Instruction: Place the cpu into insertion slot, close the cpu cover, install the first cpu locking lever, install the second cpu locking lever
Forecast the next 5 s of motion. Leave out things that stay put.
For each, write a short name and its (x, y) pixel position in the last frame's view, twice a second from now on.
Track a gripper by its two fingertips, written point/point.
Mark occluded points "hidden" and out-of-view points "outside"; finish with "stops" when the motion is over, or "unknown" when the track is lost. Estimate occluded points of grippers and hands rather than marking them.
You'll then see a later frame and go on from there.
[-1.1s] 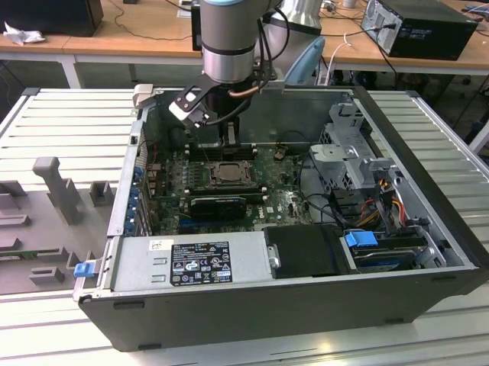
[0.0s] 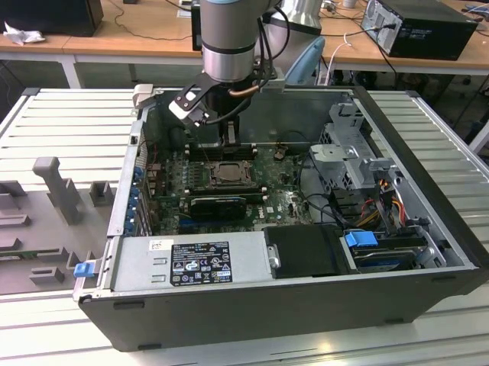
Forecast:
gripper: (228, 160)/(228, 159) (228, 159)/(228, 159) (228, 158)/(228, 158) (228, 157)/(228, 157) (228, 153)/(228, 153) stops

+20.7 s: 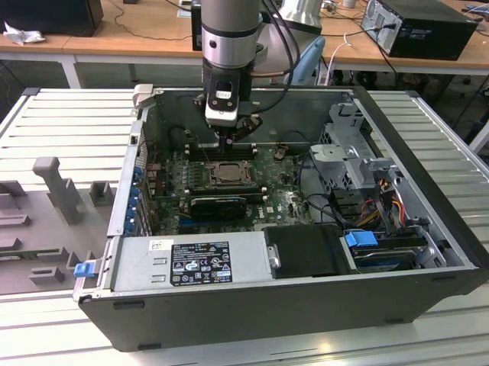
gripper: (225, 151)/(225, 151) (225, 152)/(225, 151) (225, 152)/(224, 152) (224, 152)/(224, 152) (224, 153)/(224, 153) (224, 153)/(223, 153) (223, 153)/(223, 153) (223, 153)/(223, 153) (221, 154)/(221, 154) (204, 154)/(204, 154) (193, 153)/(192, 153)

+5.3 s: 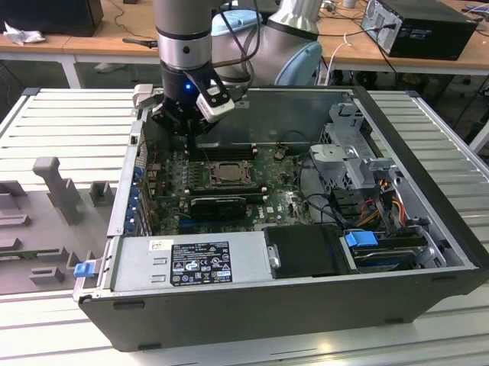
metal CPU locking lever: (205, 153) (205, 153) (205, 153) (206, 152) (207, 152) (208, 152) (209, 151) (210, 151) (210, 151) (216, 153) (222, 155)
gripper: (192, 150)/(191, 150) (192, 146)/(191, 146) (193, 146)/(193, 146) (196, 146)/(196, 146) (199, 146)/(198, 146) (201, 146)/(201, 146) (204, 146)/(203, 146) (206, 146)/(205, 146) (208, 146)/(208, 146) (210, 146)/(210, 146) (213, 146)/(213, 146)

